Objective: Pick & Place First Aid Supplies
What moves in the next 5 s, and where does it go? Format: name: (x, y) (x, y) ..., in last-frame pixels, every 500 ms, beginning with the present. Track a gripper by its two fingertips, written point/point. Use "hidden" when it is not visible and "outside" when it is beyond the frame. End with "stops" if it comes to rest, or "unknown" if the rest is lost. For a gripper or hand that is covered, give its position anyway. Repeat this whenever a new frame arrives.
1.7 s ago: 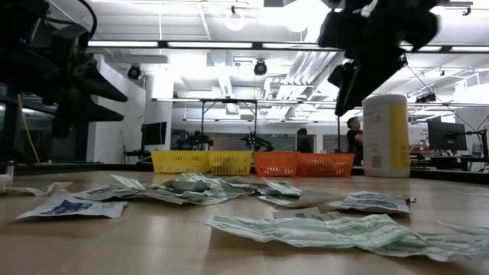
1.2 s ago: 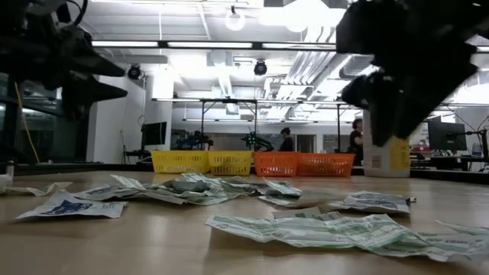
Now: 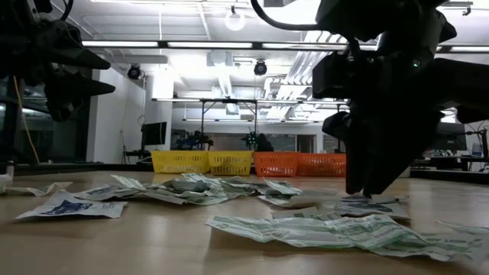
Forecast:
small blue and white wipe packet: (372, 199) (364, 197) (305, 132) (256, 72) (247, 43) (256, 32) (259, 40) (262, 36) (262, 33) (261, 33) (253, 58)
robot's left gripper: (113, 87)/(109, 66) (113, 88)/(109, 66) (124, 70)/(120, 49) (134, 41)/(136, 24) (192, 34)/(199, 21) (245, 37)/(256, 20) (248, 40)/(262, 26) (251, 39)/(260, 29) (250, 37)/(259, 27) (254, 36)/(257, 34) (253, 43)/(253, 43)
robot's right gripper: (389, 221)/(371, 214) (381, 217)/(380, 216) (305, 138)/(305, 138) (255, 70)/(255, 70) (251, 45)/(251, 45) (260, 35)/(260, 35) (265, 39)/(265, 39) (267, 34)/(267, 34) (266, 34)/(266, 34) (265, 33)/(265, 33) (268, 35)/(269, 37)

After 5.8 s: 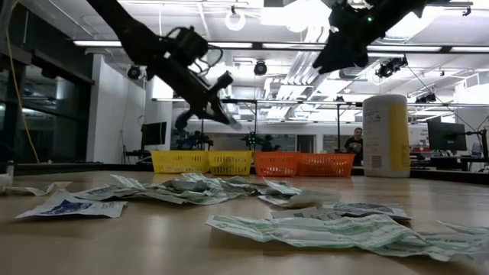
small blue and white wipe packet: (232, 121) (238, 139) hidden hidden hidden hidden hidden hidden hidden hidden hidden
robot's left gripper: (230, 122)/(230, 122) (235, 140)/(235, 140) (230, 144)/(230, 144) (230, 145)/(237, 141) (221, 140)/(230, 137) (214, 131)/(222, 128) (205, 111)/(209, 108) (171, 110)/(175, 105) (157, 99)/(160, 93) (157, 97)/(160, 90) (154, 94)/(155, 86)
robot's right gripper: (312, 67)/(317, 73) (324, 69)/(329, 75) (328, 73)/(333, 78) (327, 72)/(333, 78) (329, 68)/(334, 78) (332, 60)/(340, 73) (348, 65)/(366, 86) (420, 40)/(464, 80) outside outside outside

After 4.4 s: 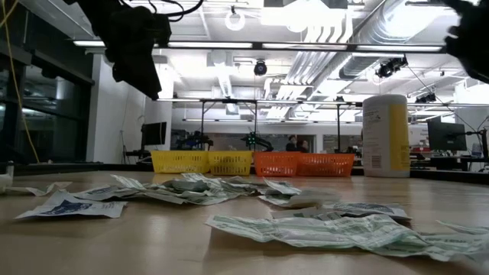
green and white wrapped bandage: (478, 235) (478, 236) (476, 237) (472, 238) (468, 239) (460, 239) (447, 241) (419, 113) (361, 86) (327, 89) (320, 113)
crinkled green and white wrapped bandage: (306, 231) (306, 231) (305, 231) (304, 231) (303, 231) (295, 231) (277, 231) (261, 229) stops
crinkled green and white wrapped bandage: (428, 246) (428, 246) (427, 246) (426, 246) (425, 246) (416, 247) (386, 251) (359, 250) stops
robot's left gripper: (157, 98)/(160, 91) (155, 94)/(155, 86) (154, 94)/(155, 86) (154, 94)/(154, 86) (154, 94)/(155, 87) (154, 94)/(155, 87) (154, 94)/(155, 88) (154, 94)/(155, 87) (156, 93)/(157, 86) (165, 88)/(168, 81) (166, 89)/(173, 83)
robot's right gripper: outside outside outside outside outside outside outside (455, 83)/(455, 83) (368, 59)/(368, 59) (339, 84)/(339, 84) (324, 100)/(324, 100)

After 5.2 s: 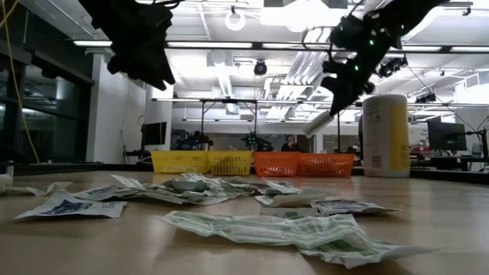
green and white wrapped bandage: (320, 123) (316, 132) hidden hidden hidden hidden hidden hidden hidden hidden hidden
robot's left gripper: (166, 89)/(174, 83) (166, 88)/(175, 82) (166, 88)/(175, 82) (166, 89)/(174, 83) (166, 89)/(172, 83) (190, 90)/(194, 82) (214, 118)/(214, 117) (230, 127)/(230, 127) (233, 157)/(233, 157) (238, 166)/(238, 166) (232, 197)/(232, 197)
robot's right gripper: (330, 115)/(330, 115) (328, 129)/(328, 129) (329, 130)/(332, 131) (308, 111)/(316, 116) (281, 81)/(287, 89) (295, 93)/(303, 101) (318, 120)/(330, 127) (321, 134)/(332, 146) (317, 133)/(328, 145) (311, 126)/(321, 139) (305, 129)/(316, 146)

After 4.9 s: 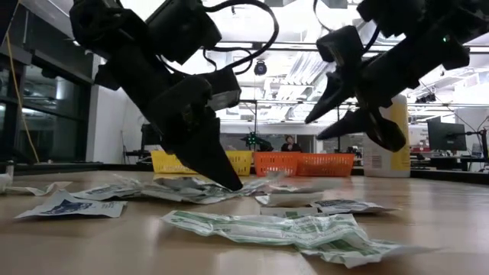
green and white wrapped bandage: (255, 184) (260, 184) (259, 184) (257, 182) (257, 174) (259, 162) (275, 126) (298, 107) (320, 118) (310, 138) (313, 148)
robot's left gripper: (234, 192)/(234, 191) (230, 201)/(230, 201) (228, 203)/(228, 203) (228, 204)/(228, 204) (228, 203)/(228, 203) (226, 139)/(225, 137) (211, 81)/(213, 79) (210, 77)/(213, 74) (208, 77)/(212, 75) (207, 78)/(211, 76) (205, 82)/(209, 79)
robot's right gripper: (305, 122)/(315, 136) (279, 149)/(299, 182) (262, 163)/(283, 190) (270, 173)/(280, 186) (277, 181)/(277, 181) (277, 176)/(277, 176) (284, 107)/(284, 107) (315, 100)/(315, 100) (326, 113)/(326, 113) (316, 129)/(316, 129) (316, 139)/(318, 141)

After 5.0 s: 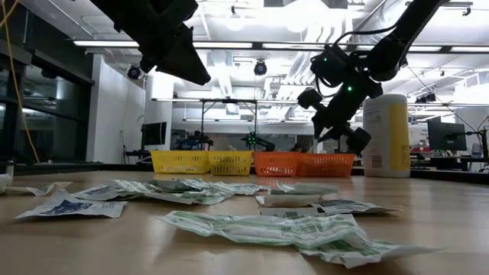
small grey-white packet: (176, 184) (176, 184) (176, 184) (176, 184) (176, 184) (176, 184) (176, 184) (177, 184) (180, 184) (183, 183) (186, 180)
robot's left gripper: (205, 82)/(209, 79) (200, 87)/(204, 84) (195, 93)/(198, 90) (192, 95)/(195, 93) (186, 101)/(189, 99) (179, 145)/(183, 141) (175, 182)/(185, 172) (166, 198)/(178, 187) (167, 199)/(173, 193) (168, 198)/(168, 198) (180, 173)/(180, 173)
robot's right gripper: (316, 139)/(318, 141) (314, 133)/(325, 142) (313, 112)/(322, 122) (271, 98)/(278, 111) (260, 105)/(267, 121) (264, 108)/(271, 127) stops

